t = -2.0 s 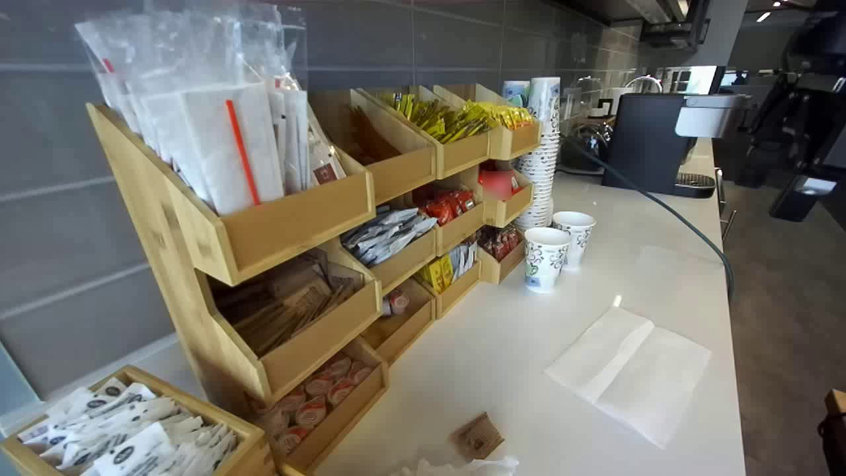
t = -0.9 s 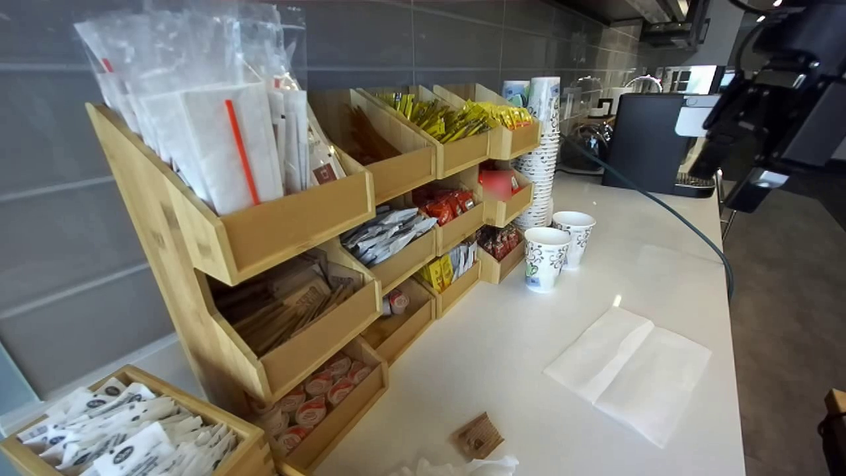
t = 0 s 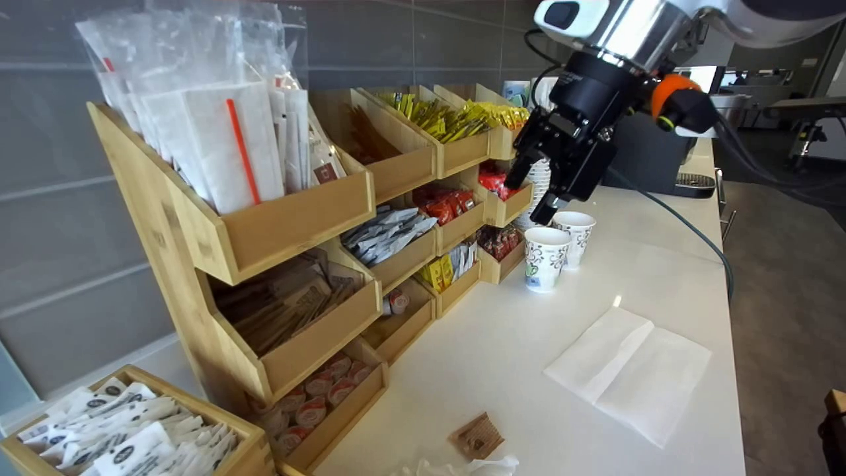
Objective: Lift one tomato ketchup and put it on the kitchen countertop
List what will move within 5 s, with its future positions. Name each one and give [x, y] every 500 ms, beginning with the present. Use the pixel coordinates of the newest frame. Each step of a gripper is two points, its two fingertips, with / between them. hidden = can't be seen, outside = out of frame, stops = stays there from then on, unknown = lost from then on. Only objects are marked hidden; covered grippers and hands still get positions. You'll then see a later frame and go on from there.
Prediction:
gripper: [511, 188]/[536, 220] [495, 194]/[517, 225] [482, 195]/[487, 218] [467, 198]/[465, 219] [457, 199]/[455, 218] [454, 200]/[450, 219] [450, 202]/[446, 218] [443, 209]/[442, 212] [443, 208]/[442, 214] [446, 206]/[445, 227] [450, 199]/[448, 225]

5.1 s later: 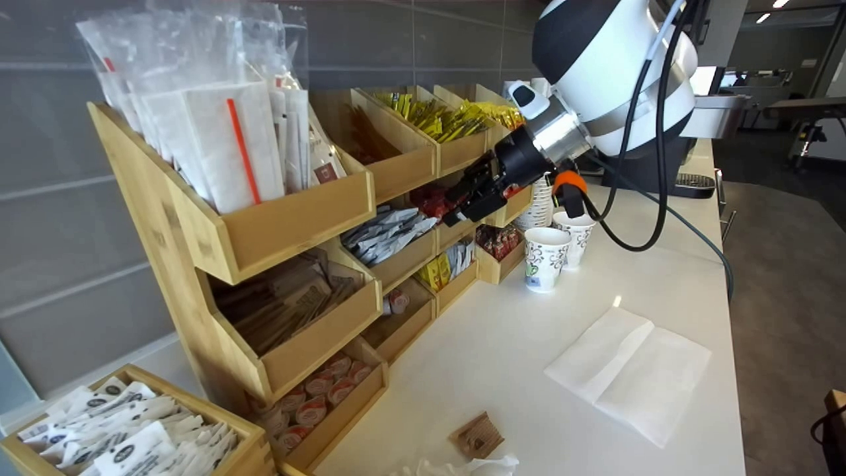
red ketchup packet: [444, 205] [443, 205] [442, 206] [442, 206] [440, 207] [439, 208] [438, 209] [444, 205] [457, 201] [475, 207] [494, 232]
gripper: [449, 199]/[447, 222] [445, 200]/[444, 208] [443, 200]/[443, 200] [444, 198]/[443, 207] [444, 196]/[441, 215] [439, 202]/[438, 204] [437, 205]/[437, 206] [448, 204]/[448, 205] [462, 191]/[462, 192] [477, 184]/[477, 184] [494, 216]/[494, 216]

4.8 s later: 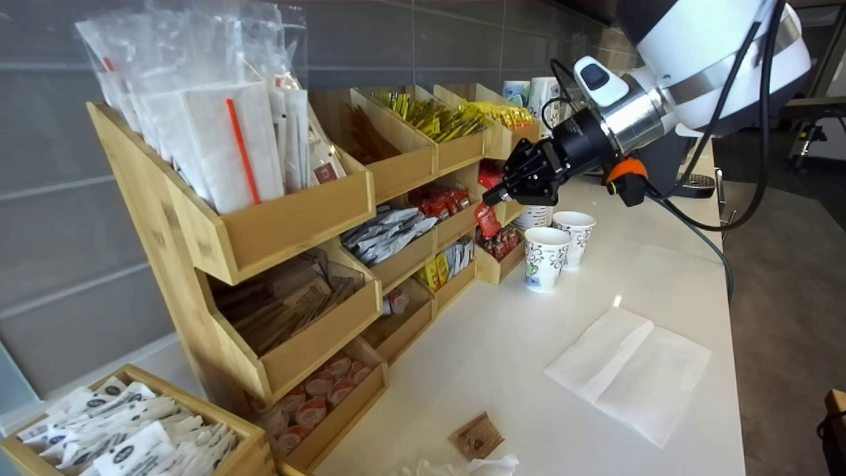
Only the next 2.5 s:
red ketchup packet: [486, 221] [506, 249] [520, 270] [536, 287] [541, 304] [533, 334]
gripper: [487, 201]/[487, 202] [504, 231]/[505, 231] [518, 253]/[518, 254] [528, 269]/[529, 269] [532, 281]/[533, 283] [527, 273]/[533, 290]

